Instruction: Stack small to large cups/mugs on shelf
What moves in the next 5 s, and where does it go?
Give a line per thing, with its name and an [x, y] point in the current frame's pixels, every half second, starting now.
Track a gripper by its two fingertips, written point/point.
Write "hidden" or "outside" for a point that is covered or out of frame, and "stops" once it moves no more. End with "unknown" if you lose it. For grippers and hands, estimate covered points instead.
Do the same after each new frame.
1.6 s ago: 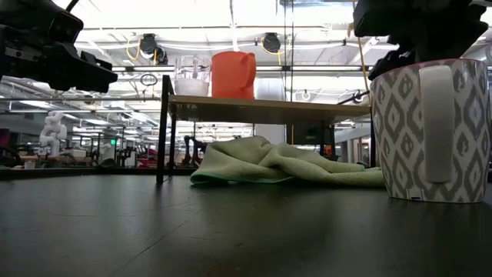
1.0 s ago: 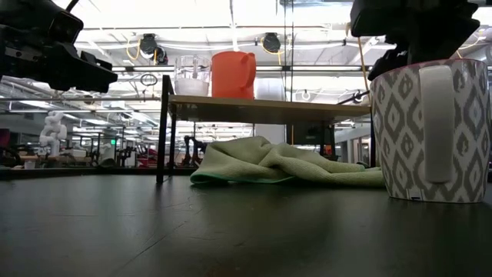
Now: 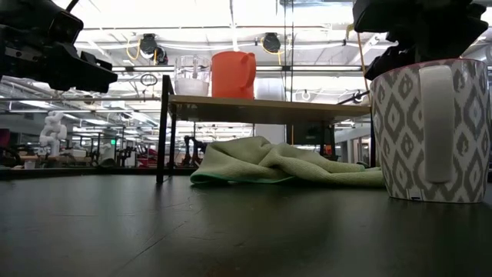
gray and white patterned mug: [430, 131] [436, 131] [442, 131] [448, 130] [455, 125] [458, 122] [446, 96] [430, 62] [410, 38] [388, 20] [368, 3]
right gripper: [394, 109]/[421, 102] [399, 111]/[417, 105] [403, 112]/[414, 108] [409, 112]/[416, 109] [414, 111]/[421, 108] [416, 110]/[423, 107] [405, 87]/[412, 84] [394, 56]/[401, 53] outside outside outside

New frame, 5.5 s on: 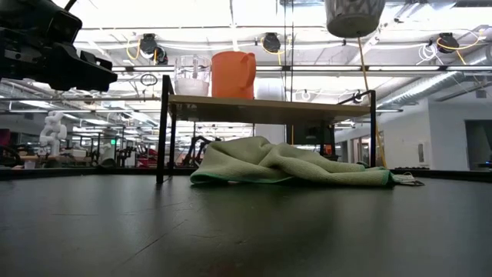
gray and white patterned mug: [356, 5] [357, 6] [338, 23] [318, 39] [302, 59] [301, 61] [300, 67] [298, 73] [296, 77] stops
left gripper: [116, 78]/[111, 67] [115, 80]/[111, 68] [115, 80]/[111, 68] [115, 81]/[111, 68] [115, 84]/[111, 69] [115, 94]/[110, 78] stops
right gripper: outside outside outside [322, 32]/[327, 30] [306, 54]/[311, 52] [305, 55]/[310, 53] [303, 62]/[307, 60] [300, 69]/[304, 67] [297, 72]/[302, 70] [294, 72]/[303, 69] [291, 72]/[302, 69]

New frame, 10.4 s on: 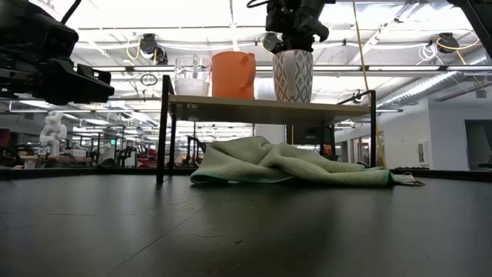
right gripper: [281, 71]/[296, 67] [280, 68]/[294, 63] [279, 65]/[292, 59] [283, 56]/[293, 51] [284, 51]/[290, 49] [284, 50]/[289, 49] [288, 51]/[292, 50] outside outside outside outside

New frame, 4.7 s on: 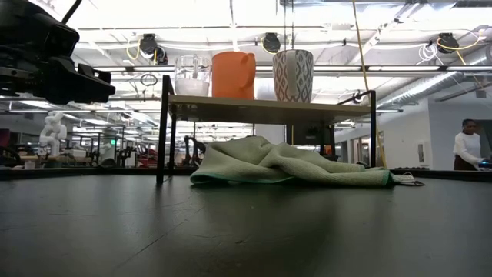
left gripper: [114, 90]/[110, 75] [114, 90]/[110, 75] [114, 89]/[110, 75] [115, 88]/[110, 75] [115, 86]/[111, 75] [116, 84]/[111, 75] [117, 81]/[111, 74] [119, 81]/[111, 75] [110, 80]/[108, 68] [105, 81]/[106, 65] [104, 82]/[105, 66]
right gripper: outside outside outside [383, 32]/[381, 12] [387, 43]/[384, 13] [395, 58]/[393, 25] [398, 72]/[398, 41] [400, 83]/[399, 56] [400, 87]/[399, 62] stops

